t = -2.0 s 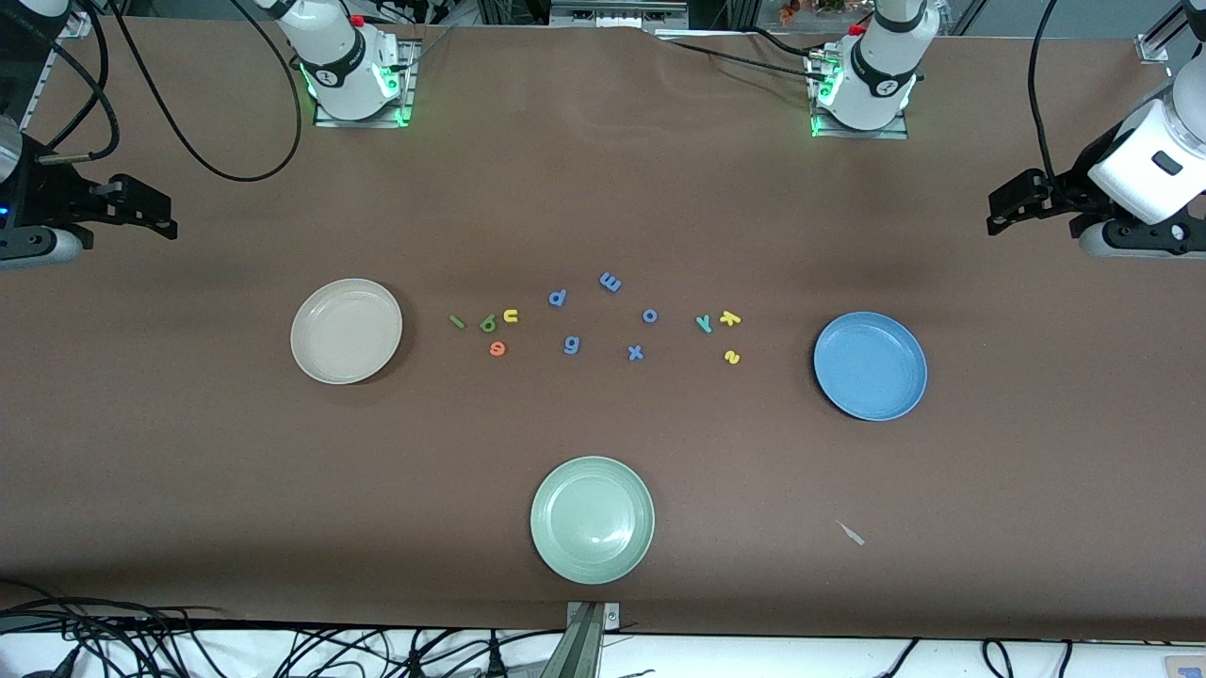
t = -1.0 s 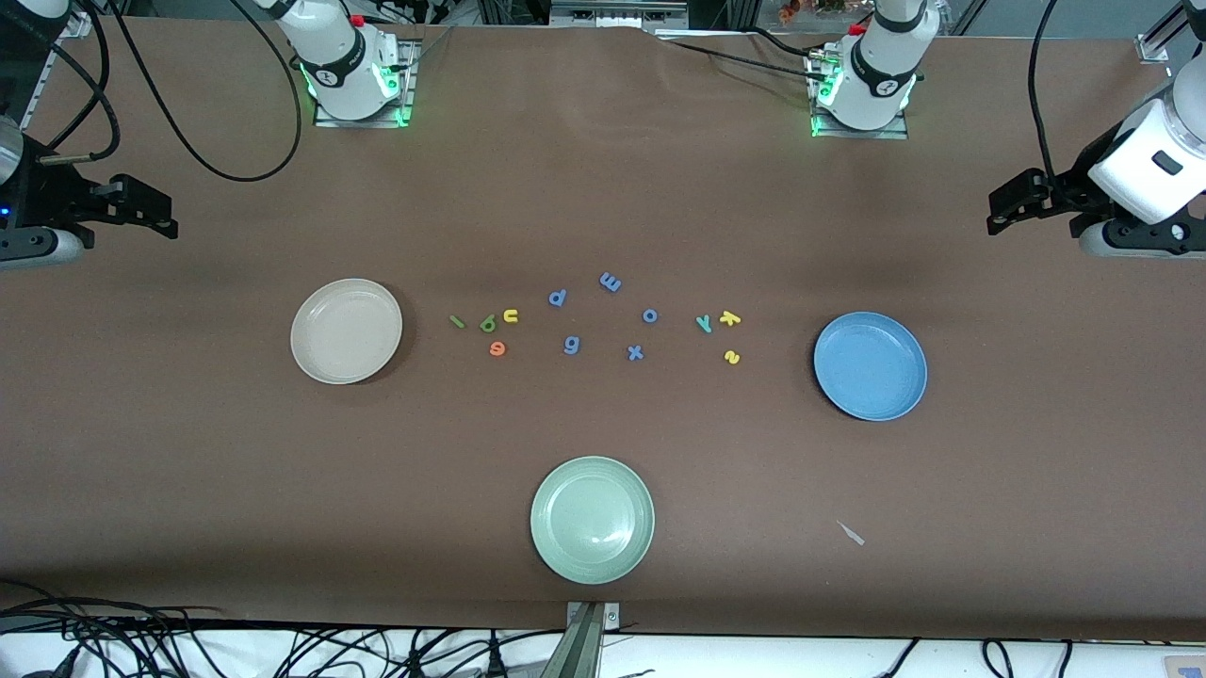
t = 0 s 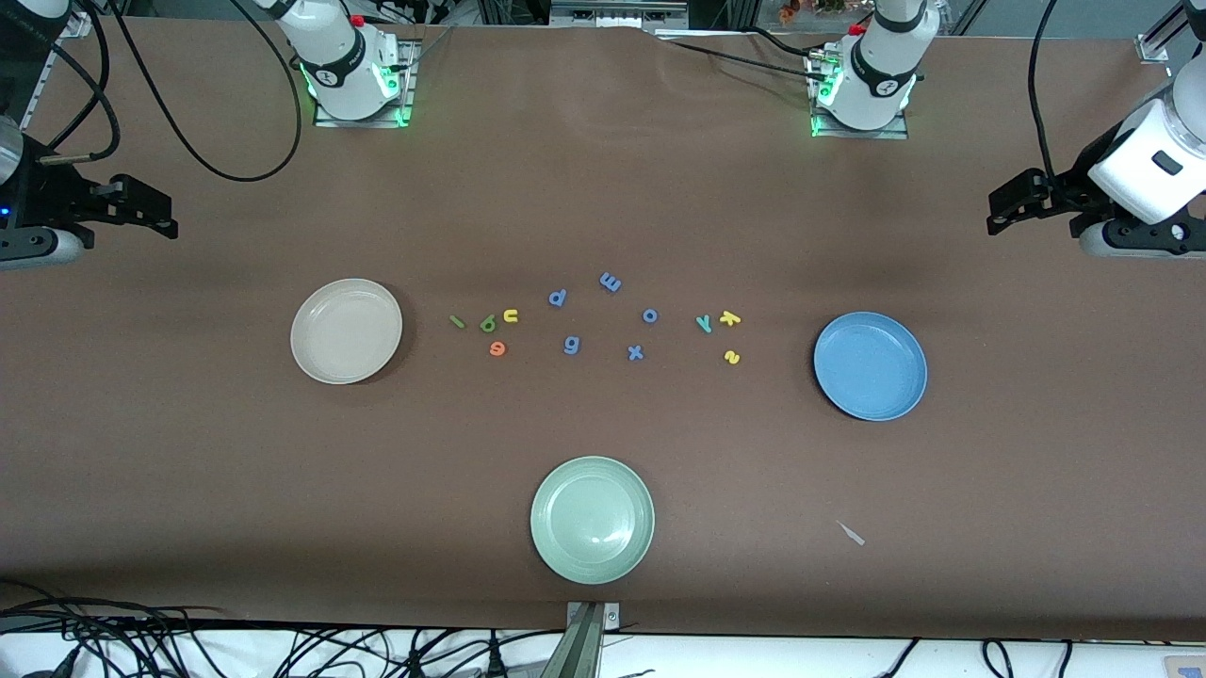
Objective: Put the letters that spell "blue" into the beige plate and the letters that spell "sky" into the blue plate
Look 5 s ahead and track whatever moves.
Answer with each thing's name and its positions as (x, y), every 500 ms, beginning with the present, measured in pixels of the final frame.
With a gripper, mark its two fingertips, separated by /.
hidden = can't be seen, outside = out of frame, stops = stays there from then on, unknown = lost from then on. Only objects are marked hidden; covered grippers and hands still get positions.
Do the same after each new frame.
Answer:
robot's left gripper: (993, 226)/(1068, 228) (993, 226)/(1068, 228) (993, 226)/(1068, 228) (993, 226)/(1068, 229) (993, 226)/(1068, 229) (993, 226)/(1068, 229) (993, 226)/(1068, 229) (993, 226)/(1068, 229) (983, 221)/(1058, 225) (907, 232)/(976, 243) (801, 306)/(858, 319)

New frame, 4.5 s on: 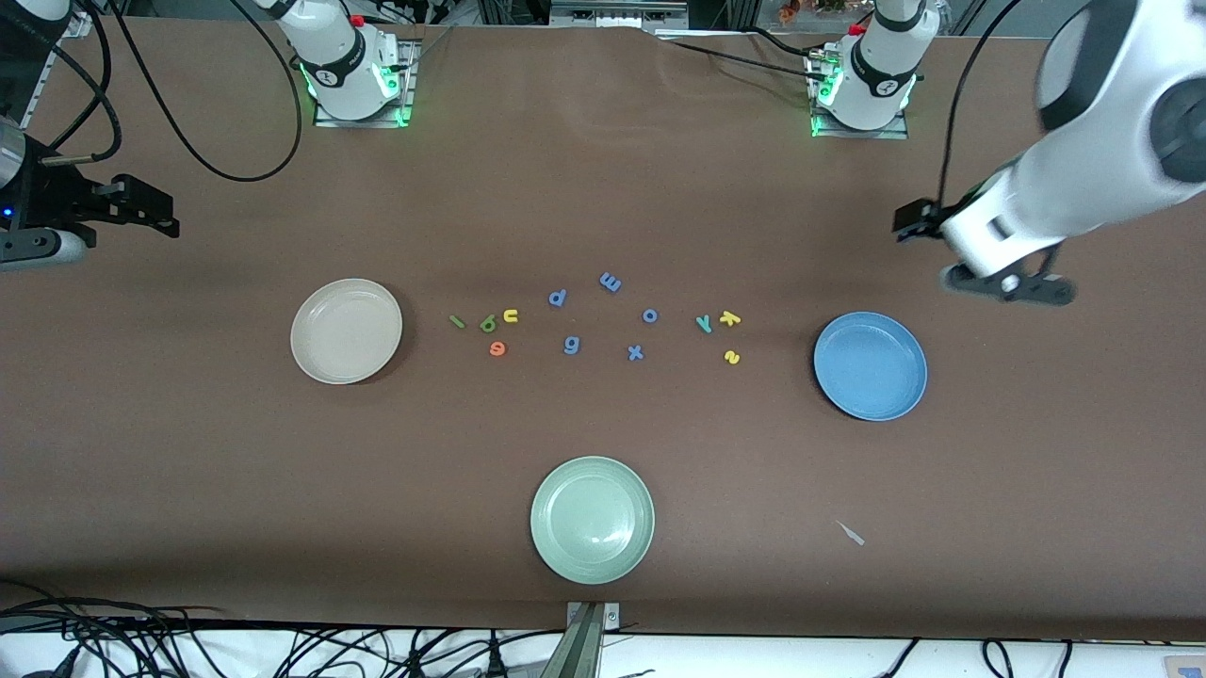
robot's left gripper: (907, 233)/(975, 243) (801, 307)/(857, 319) (737, 345)/(789, 338) (715, 365)/(760, 345) (713, 366)/(748, 349) (717, 356)/(735, 347) (721, 355)/(730, 350) (765, 352)/(776, 349) (845, 366)/(857, 364) (804, 364)/(848, 359) (717, 335)/(765, 323)
robot's right gripper: (99, 239)/(174, 230) (96, 239)/(172, 231) (93, 240)/(170, 232) (106, 249)/(180, 241) (114, 253)/(187, 244) (212, 300)/(274, 293) (308, 322)/(365, 324) (390, 325)/(440, 333) (417, 312)/(464, 322) (423, 311)/(468, 320) (426, 319)/(469, 326)

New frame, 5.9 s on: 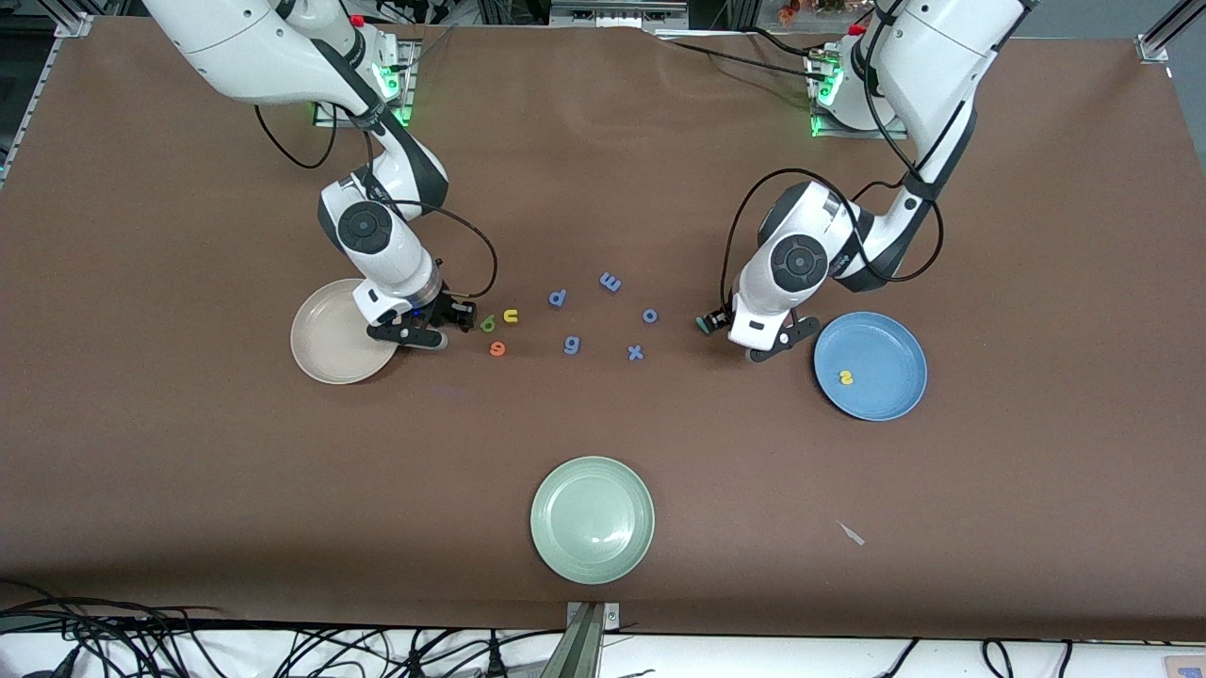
robot's left gripper: (716, 322)/(749, 304) (719, 325)/(748, 306) (722, 322)/(744, 307) (730, 320)/(740, 313) (793, 332)/(804, 327) (857, 350)/(871, 345) (796, 344)/(842, 337) (696, 312)/(745, 310) (682, 317)/(728, 314) (688, 319)/(722, 317) (691, 317)/(705, 316)
robot's right gripper: (437, 325)/(465, 329) (448, 328)/(460, 330) (444, 331)/(453, 332) (442, 330)/(453, 332) (445, 331)/(449, 331) (409, 323)/(413, 323) (366, 328)/(373, 328) (365, 326)/(391, 327) (451, 309)/(474, 316) (485, 312)/(508, 319) (479, 317)/(504, 323)

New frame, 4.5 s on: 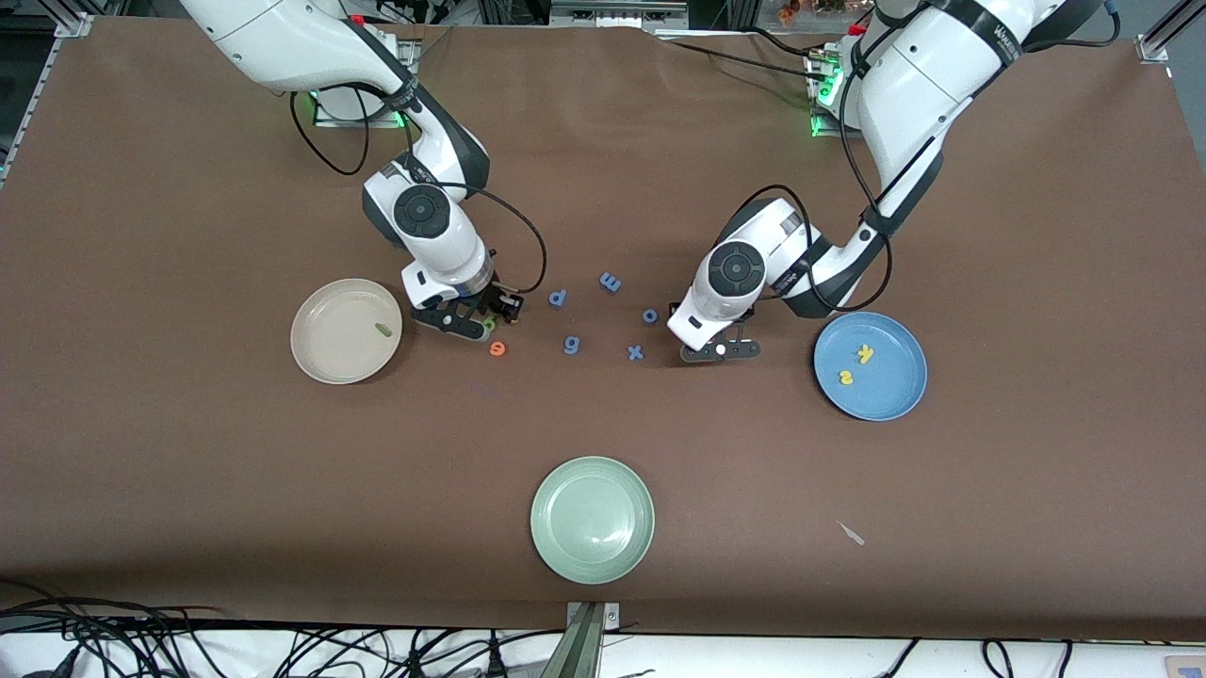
green letter b: (488, 322) hidden hidden hidden hidden hidden hidden hidden hidden (388, 339) (388, 339)
robot's left gripper: (688, 319)/(722, 317) (691, 317)/(705, 316) (707, 323)/(720, 322) (786, 340)/(801, 340) (864, 355)/(890, 359) (859, 354)/(920, 364) (919, 337)/(996, 344) (968, 301)/(1045, 299) (963, 277)/(1035, 275) (965, 266)/(1037, 265) (960, 264)/(1033, 263)
robot's right gripper: (485, 312)/(508, 319) (479, 317)/(504, 323) (471, 324)/(496, 330) (477, 326)/(494, 330) (450, 333)/(465, 335) (371, 340)/(388, 340) (361, 335)/(397, 334) (406, 325)/(441, 330) (456, 333)/(488, 342) (482, 337)/(512, 344) (484, 346)/(506, 351)

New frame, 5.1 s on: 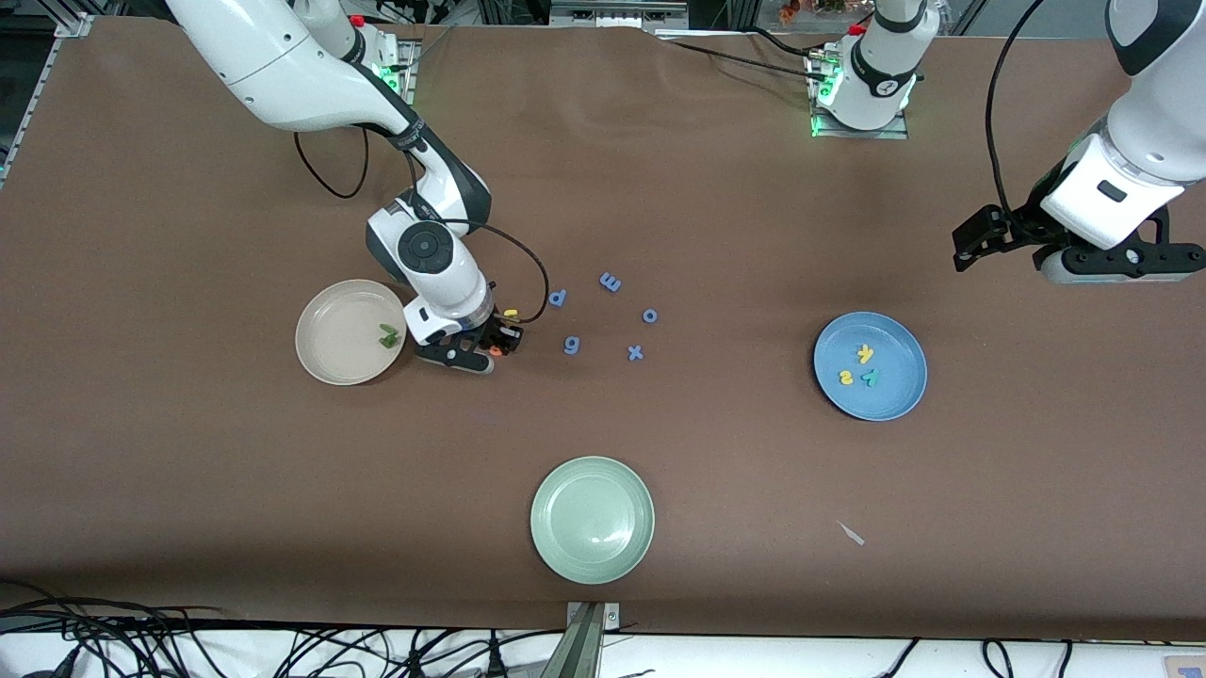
orange letter e: (497, 348) (490, 352) (414, 357) (382, 335) (386, 329) stops
robot's right gripper: (486, 346)/(506, 351) (484, 351)/(498, 354) (401, 357)/(416, 358) (369, 332)/(385, 332) (359, 329)/(393, 330) (396, 324)/(432, 330) (466, 309)/(498, 320) (487, 309)/(518, 320) (492, 313)/(516, 321) (499, 317)/(511, 321) (434, 335)/(449, 337)

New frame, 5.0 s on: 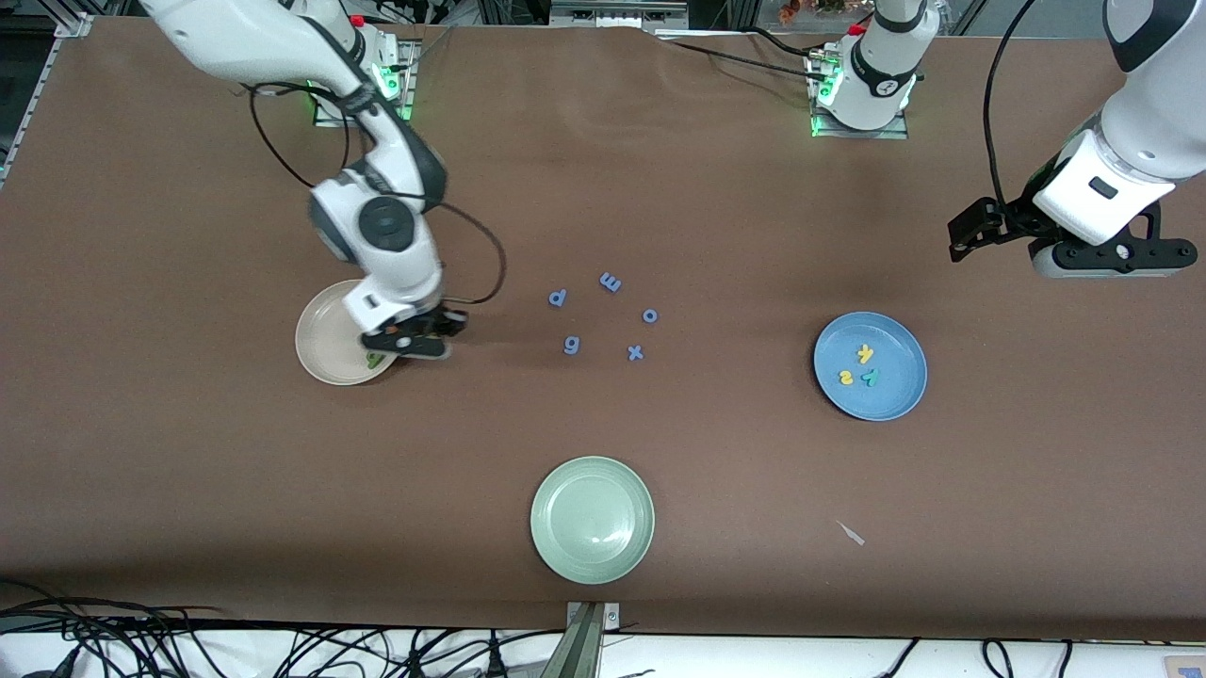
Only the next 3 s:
robot's right gripper: (422, 337)/(437, 339) (308, 336)/(329, 335) (282, 315)/(338, 314) (223, 285)/(292, 285) (147, 274)/(221, 268) stops

